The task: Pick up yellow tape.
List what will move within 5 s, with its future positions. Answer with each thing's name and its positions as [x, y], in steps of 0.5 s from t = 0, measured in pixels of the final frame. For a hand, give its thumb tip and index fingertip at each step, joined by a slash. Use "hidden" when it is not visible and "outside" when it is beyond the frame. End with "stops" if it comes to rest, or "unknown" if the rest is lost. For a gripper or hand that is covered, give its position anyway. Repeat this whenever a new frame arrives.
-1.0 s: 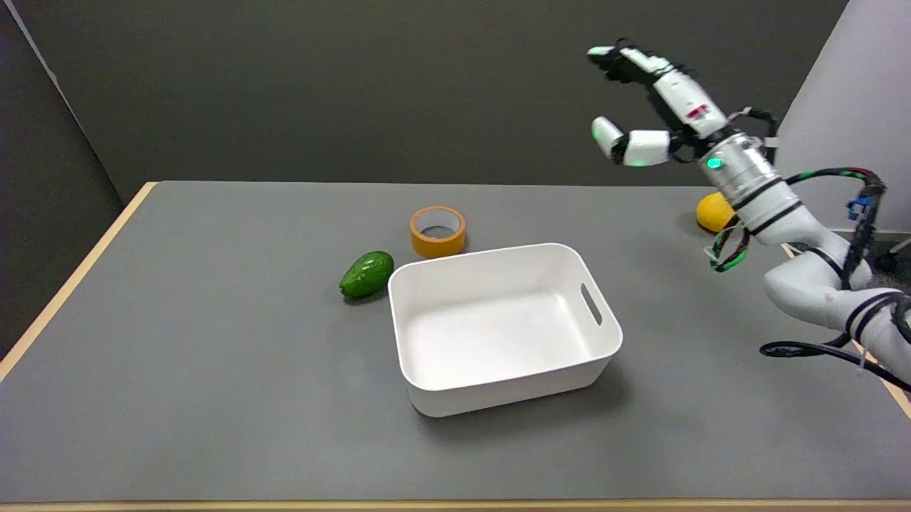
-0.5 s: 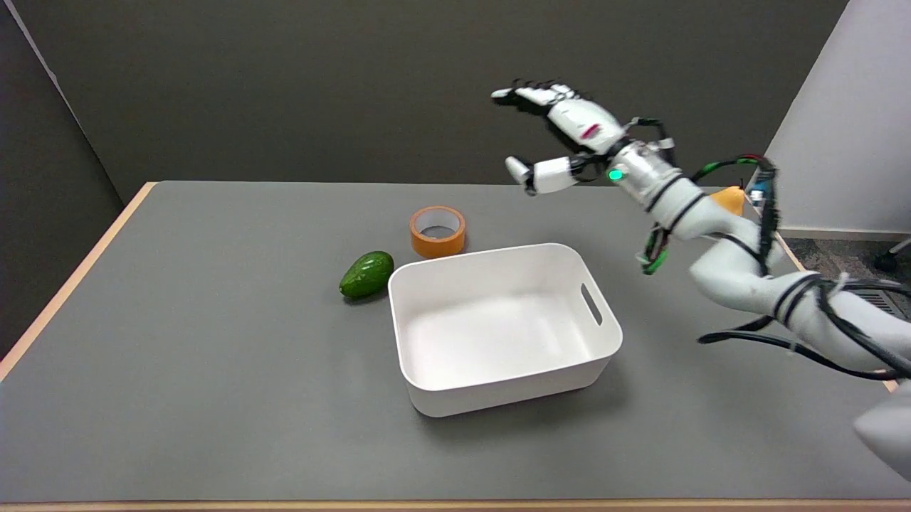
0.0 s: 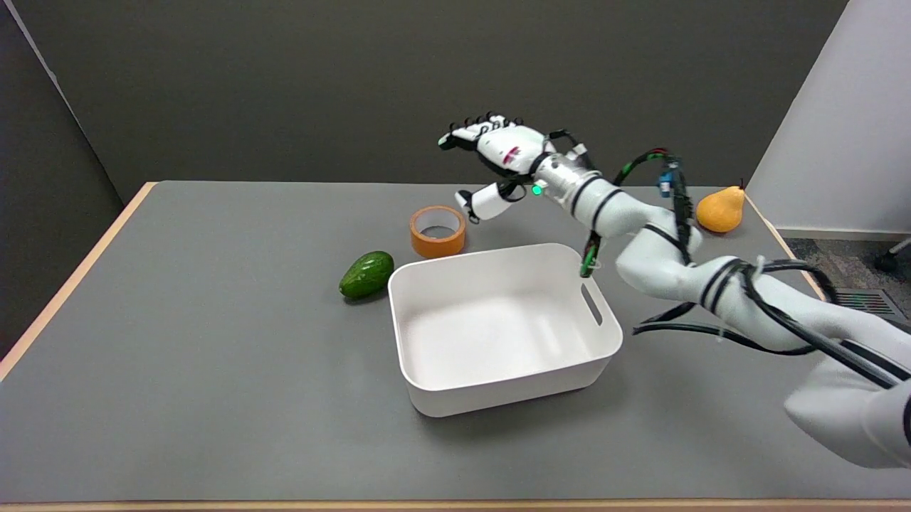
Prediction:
white robot hand: [458, 193]/[438, 144] [450, 215]/[433, 164] [449, 221]/[437, 182] [447, 226]/[441, 200] [458, 237]/[453, 214] [464, 243]/[460, 220] [461, 238]/[456, 214] [460, 236]/[454, 212] [449, 242]/[444, 220] [441, 246]/[434, 224] [443, 245]/[434, 222]

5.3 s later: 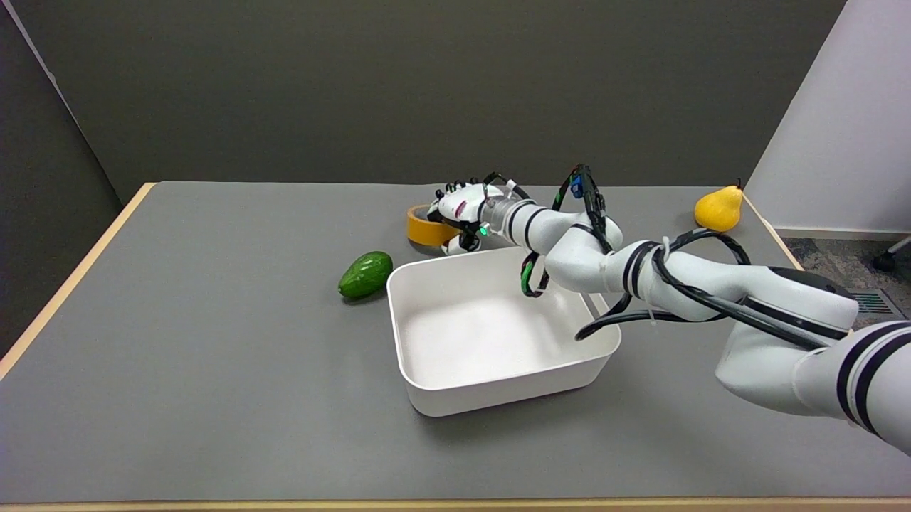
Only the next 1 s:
yellow tape roll: [436, 225] [430, 216] [450, 137]
white robot hand: [444, 245]/[434, 220] [437, 236]/[427, 209] [460, 166]/[451, 127]

